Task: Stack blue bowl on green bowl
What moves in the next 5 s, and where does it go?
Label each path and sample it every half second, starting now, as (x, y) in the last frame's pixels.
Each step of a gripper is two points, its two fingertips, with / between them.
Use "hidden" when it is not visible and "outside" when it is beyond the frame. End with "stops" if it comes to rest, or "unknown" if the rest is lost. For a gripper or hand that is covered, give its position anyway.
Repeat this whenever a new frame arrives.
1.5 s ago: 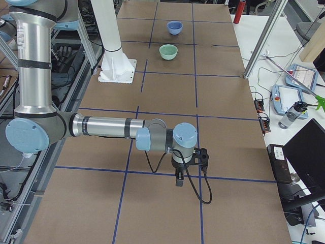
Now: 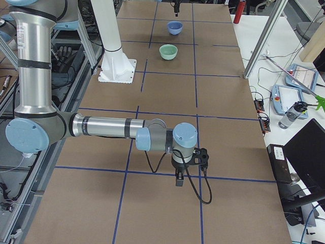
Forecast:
blue bowl: (175, 27) (175, 27) (174, 28) (174, 29) (173, 30) (172, 38) (170, 47) (169, 49) stops
left gripper: (176, 17)/(177, 14) (175, 21)/(176, 19) (174, 24)/(175, 22) (173, 24)/(174, 22) (172, 25)/(172, 23) (170, 32)/(170, 31) (168, 41)/(168, 40) (167, 43)/(167, 42) (168, 40)/(169, 38) (171, 35)/(172, 32) outside

